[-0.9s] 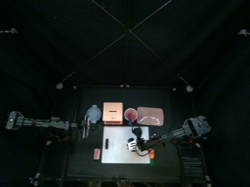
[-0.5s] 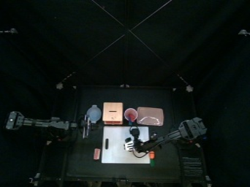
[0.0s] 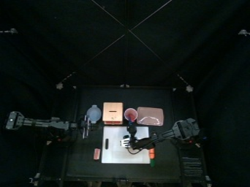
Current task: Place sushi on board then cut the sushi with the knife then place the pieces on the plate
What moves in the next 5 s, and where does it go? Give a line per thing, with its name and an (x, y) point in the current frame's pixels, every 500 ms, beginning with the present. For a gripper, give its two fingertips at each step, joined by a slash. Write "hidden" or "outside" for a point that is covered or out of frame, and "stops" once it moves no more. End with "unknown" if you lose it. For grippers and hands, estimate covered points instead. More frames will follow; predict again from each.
robot's right gripper: (125, 141)/(131, 140) (125, 142)/(131, 141) (124, 143)/(132, 142) (123, 144)/(130, 141) (124, 144)/(130, 138) (128, 129)/(133, 122) (130, 119)/(135, 112) (131, 121)/(134, 113) (132, 120)/(135, 112) (133, 117)/(136, 110) (132, 118)/(134, 111)

